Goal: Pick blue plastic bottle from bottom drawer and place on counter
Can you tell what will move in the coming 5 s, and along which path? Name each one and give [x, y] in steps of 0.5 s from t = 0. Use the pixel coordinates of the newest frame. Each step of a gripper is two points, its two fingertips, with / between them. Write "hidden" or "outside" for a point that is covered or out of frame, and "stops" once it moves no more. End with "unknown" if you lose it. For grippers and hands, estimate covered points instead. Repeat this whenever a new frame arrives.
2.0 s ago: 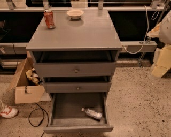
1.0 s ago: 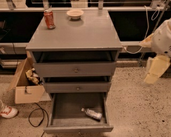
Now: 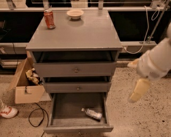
robot gripper: [130, 101]/[127, 66] [124, 104]/[124, 71] [119, 108]/[121, 76] [115, 111]/[119, 81] [111, 113]/[117, 85] [107, 115]/[114, 90] [104, 116]/[111, 93] [103, 117]/[110, 93] [102, 119]/[108, 96] [100, 120]/[104, 99] [99, 120]/[103, 100]

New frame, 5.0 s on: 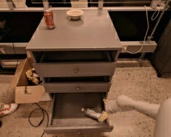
clear plastic bottle with blue label: [92, 114] [92, 114] [92, 114] [92, 114] [92, 114] [93, 114] [93, 114] [94, 112] [97, 110] [97, 110] [97, 108]
robot gripper: [99, 120]/[103, 100] [95, 119]/[101, 100] [92, 118]/[99, 102] [91, 118]/[98, 103] [90, 118]/[97, 105] [89, 118]/[95, 107] [90, 116]/[94, 109] [91, 115]/[95, 108] [94, 113]/[97, 105] [94, 113]/[97, 105] [95, 112]/[96, 103]

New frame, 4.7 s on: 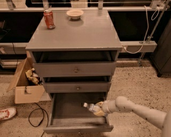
clear plastic bottle with blue label: [97, 110] [97, 107] [96, 106] [97, 103] [97, 95] [96, 86] [95, 83] [95, 79] [96, 62] [96, 47] [94, 41]
robot gripper: [94, 113]/[96, 105] [95, 112]/[96, 102] [96, 111]/[96, 100] [96, 108]/[96, 97] [96, 101]/[96, 89] [96, 92]/[95, 80] [95, 90]/[94, 77] [95, 85]/[94, 72] [94, 68]/[94, 54] [93, 53]/[94, 39] [91, 48]/[92, 33]

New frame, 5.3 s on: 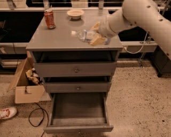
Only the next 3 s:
clear plastic bottle with blue label: [92, 37] [88, 29] [88, 26] [88, 27] [87, 28] [88, 29] [91, 32]
robot gripper: [90, 44]/[91, 29] [86, 35]/[89, 21] [85, 32]/[88, 19] [85, 32]/[89, 21] [84, 32]/[88, 21] [83, 33]/[89, 21] [83, 37]/[90, 20]

